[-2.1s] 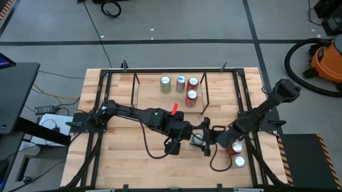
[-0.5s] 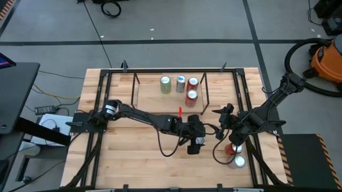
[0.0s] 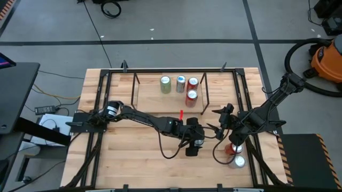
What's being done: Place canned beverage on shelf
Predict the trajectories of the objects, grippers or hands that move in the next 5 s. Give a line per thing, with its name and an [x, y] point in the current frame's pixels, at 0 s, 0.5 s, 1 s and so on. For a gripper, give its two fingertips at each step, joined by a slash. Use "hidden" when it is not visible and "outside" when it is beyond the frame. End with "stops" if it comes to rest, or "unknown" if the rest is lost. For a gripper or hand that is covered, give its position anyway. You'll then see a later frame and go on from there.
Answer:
dark green can: [197, 143] [197, 142] [194, 137] hidden hidden hidden hidden [174, 96] stops
robot's left gripper: [202, 132]/[202, 147] [201, 134]/[201, 147] [198, 132]/[198, 144] [186, 115]/[186, 127] [178, 102]/[179, 114] [171, 94]/[173, 106] [171, 90]/[175, 100] [175, 88]/[179, 97] stops

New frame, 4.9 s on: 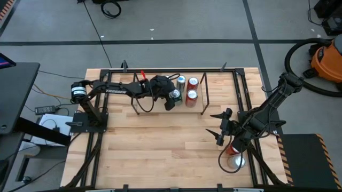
robot's left gripper: [177, 89]/[180, 99] [177, 88]/[181, 100] [176, 85]/[180, 97] [162, 65]/[170, 75] [159, 57]/[166, 65] [158, 62]/[165, 69] [158, 67]/[165, 74] [158, 69]/[165, 77] [158, 62]/[165, 71] [176, 77]/[179, 90] [178, 103]/[181, 116]
robot's right gripper: [206, 129]/[210, 116] [206, 129]/[210, 116] [206, 129]/[210, 116] [206, 129]/[210, 116] [204, 126]/[209, 113] [204, 126]/[209, 113] [204, 126]/[209, 113] [204, 126]/[209, 113] [204, 126]/[209, 113] [205, 128]/[209, 115] [212, 141]/[213, 129]

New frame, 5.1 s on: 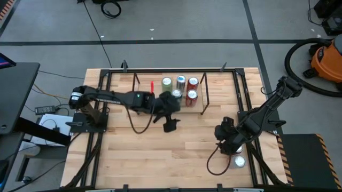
red can: [234, 149] hidden hidden hidden [232, 149] [220, 144] [209, 136] hidden [187, 129] [182, 126] [183, 127]
robot's left gripper: [178, 106]/[181, 119] [180, 118]/[180, 132] [183, 120]/[183, 134] [182, 120]/[182, 134] [181, 120]/[182, 134] [178, 123]/[178, 137] [168, 119]/[169, 133] [161, 122]/[162, 135] [158, 125]/[160, 138] [158, 125]/[162, 138] [155, 130]/[159, 142]
robot's right gripper: [215, 143]/[217, 131] [227, 150]/[233, 139] [230, 149]/[238, 140] [232, 155]/[240, 145] [231, 153]/[238, 144] [220, 148]/[227, 138] [208, 141]/[214, 131] [199, 135]/[205, 125] [186, 132]/[190, 121] [178, 128]/[182, 117] [182, 131]/[185, 120]

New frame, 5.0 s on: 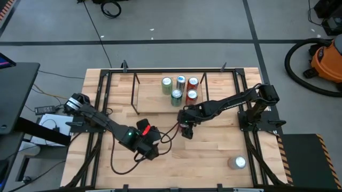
robot's left gripper: [155, 130]/[159, 142] [151, 134]/[154, 147] [154, 132]/[158, 145] [160, 130]/[165, 143] [168, 124]/[174, 137] [179, 125]/[183, 138] [181, 122]/[184, 135] [182, 120]/[185, 133] [184, 116]/[187, 130] [184, 118]/[187, 132] [182, 120]/[184, 133]
robot's right gripper: [182, 131]/[185, 120] [183, 134]/[186, 122] [180, 131]/[183, 118] [189, 131]/[192, 116] [195, 137]/[198, 123] [190, 140]/[193, 127] [186, 141]/[189, 127] [185, 147]/[185, 132] [192, 148]/[193, 134] stops

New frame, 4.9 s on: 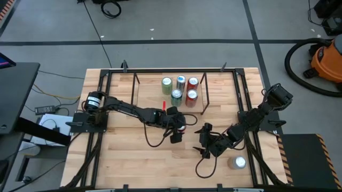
red can: [180, 128] [174, 120] [168, 112] [161, 103] [158, 96] [160, 95] [161, 97] stops
robot's left gripper: [182, 119]/[184, 133] [181, 121]/[183, 131] [167, 109]/[167, 121] [162, 97]/[164, 108] [160, 89]/[162, 99] [162, 89]/[164, 98] [165, 91]/[166, 101] [165, 90]/[166, 101] [164, 91]/[166, 102] [164, 86]/[166, 98] [172, 97]/[172, 110]
robot's right gripper: [193, 147]/[195, 133] [193, 146]/[195, 132] [194, 148]/[195, 134] [194, 151]/[195, 137] [194, 151]/[195, 136] [194, 151]/[195, 136] [194, 151]/[195, 136] [194, 151]/[195, 136] [194, 151]/[195, 136] [194, 151]/[195, 136] [197, 156]/[197, 141]

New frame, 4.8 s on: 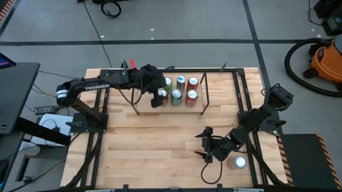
robot's left gripper: [167, 86]/[169, 98] [175, 110]/[173, 125] [172, 127]/[170, 142] [171, 129]/[169, 143] [171, 129]/[169, 143] [171, 129]/[169, 143] [171, 129]/[169, 143] [171, 129]/[169, 143] [167, 129]/[168, 142] [168, 130]/[170, 144] [169, 132]/[171, 146]
robot's right gripper: [194, 151]/[195, 137] [204, 157]/[203, 142] [220, 167]/[221, 151] [231, 167]/[235, 153] [236, 168]/[243, 155] [237, 167]/[242, 156] [228, 161]/[234, 150] [216, 151]/[221, 139] [199, 135]/[204, 124] [192, 126]/[198, 116] [188, 130]/[193, 119]

